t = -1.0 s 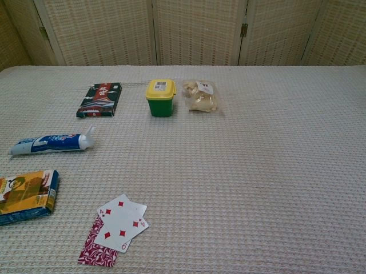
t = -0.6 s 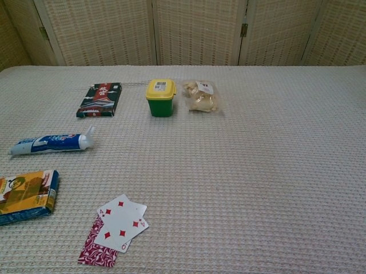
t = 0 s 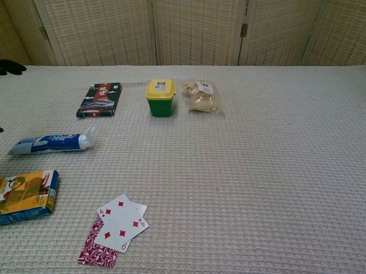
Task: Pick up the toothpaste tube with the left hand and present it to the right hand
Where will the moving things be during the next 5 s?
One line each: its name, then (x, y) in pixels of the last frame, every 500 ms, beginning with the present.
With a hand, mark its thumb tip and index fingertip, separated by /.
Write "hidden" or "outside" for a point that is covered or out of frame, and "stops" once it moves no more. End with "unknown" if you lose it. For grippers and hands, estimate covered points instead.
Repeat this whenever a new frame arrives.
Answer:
blue and white toothpaste tube: (53, 143) (53, 143) (52, 143) (49, 143) (51, 141) (53, 139) (68, 128) (101, 114) (135, 102) (146, 103) (145, 99)
left robot hand: (3, 130)/(26, 69) (51, 143)/(76, 94) (46, 150)/(68, 109) (43, 148)/(60, 120) (45, 147)/(56, 131) (48, 144)/(53, 131) (63, 133)/(65, 121) (94, 120)/(97, 105) (127, 108)/(129, 92) (137, 109)/(138, 94) (133, 106)/(134, 90)
right robot hand: outside outside outside outside outside outside outside (328, 105)/(278, 32) (243, 114)/(197, 66) (232, 123)/(188, 77) (241, 122)/(199, 76)

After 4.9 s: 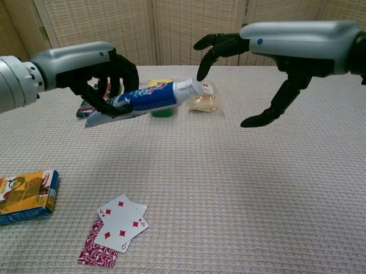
blue and white toothpaste tube: (144, 102) (147, 92) (158, 86) (165, 76) (165, 71) (162, 68) (160, 63) (151, 69) (116, 110) (95, 139) (94, 145)
left robot hand: (132, 108)/(133, 92) (134, 100)/(134, 84) (146, 100)/(144, 82) (154, 92)/(151, 74) (155, 88)/(152, 68) (154, 82)/(149, 63) (151, 78)/(147, 59) (141, 85)/(138, 67) (111, 119)/(112, 103) (88, 130)/(96, 110) (82, 116)/(95, 87)
right robot hand: (241, 125)/(199, 80) (240, 114)/(201, 64) (202, 94)/(184, 22) (176, 83)/(165, 17) (156, 66)/(165, 18) (142, 42)/(158, 7) (144, 26)/(160, 0) (180, 21)/(196, 0) (242, 38)/(259, 0) (304, 61)/(309, 0) (339, 80)/(327, 1)

